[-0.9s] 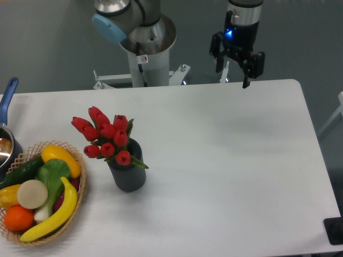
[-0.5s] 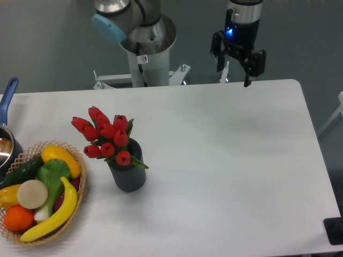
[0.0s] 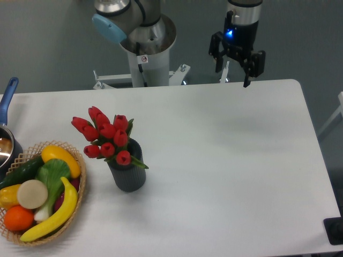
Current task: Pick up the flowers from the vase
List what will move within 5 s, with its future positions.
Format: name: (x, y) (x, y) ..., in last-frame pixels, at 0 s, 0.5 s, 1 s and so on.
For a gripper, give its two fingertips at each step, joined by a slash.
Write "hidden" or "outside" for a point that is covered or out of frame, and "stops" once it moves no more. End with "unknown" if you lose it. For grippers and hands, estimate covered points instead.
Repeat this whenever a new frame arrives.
gripper: (245, 85)/(219, 71) (242, 88)/(214, 76) (232, 98)/(203, 87) (212, 113)/(182, 100) (187, 124)/(161, 107) (157, 131)/(135, 110) (152, 141)/(129, 120) (145, 148)/(123, 126) (134, 155)/(114, 131) (130, 158)/(109, 134) (127, 162)/(107, 136)

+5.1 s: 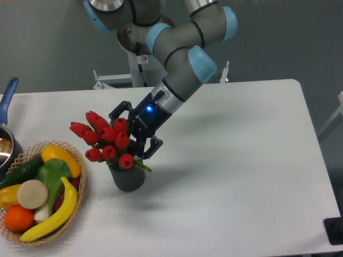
bouquet of red tulips: (109, 143) (107, 145) (104, 143) (100, 135) (94, 124) (89, 116) (86, 109) (83, 103) (85, 88) (131, 78) (200, 70)
gripper: (127, 162)/(107, 137) (123, 160)/(108, 140) (121, 158)/(107, 141) (115, 149)/(101, 132) (111, 139)/(96, 122) (107, 133)/(90, 115) (105, 128)/(87, 110) (101, 124)/(84, 105) (101, 109)/(82, 91) (135, 103)/(113, 86) (210, 92)/(185, 79)

